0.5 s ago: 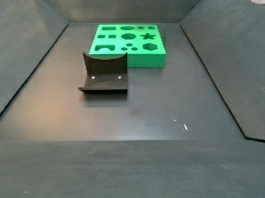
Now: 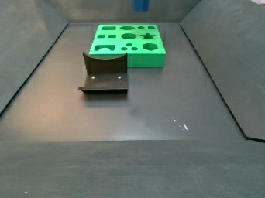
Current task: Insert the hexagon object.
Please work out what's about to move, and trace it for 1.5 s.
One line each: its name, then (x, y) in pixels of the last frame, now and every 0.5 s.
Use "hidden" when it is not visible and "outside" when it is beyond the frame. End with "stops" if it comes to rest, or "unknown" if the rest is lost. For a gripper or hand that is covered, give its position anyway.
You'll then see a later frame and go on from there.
blue hexagonal peg: (141, 2) (146, 10) (148, 19) (151, 23)

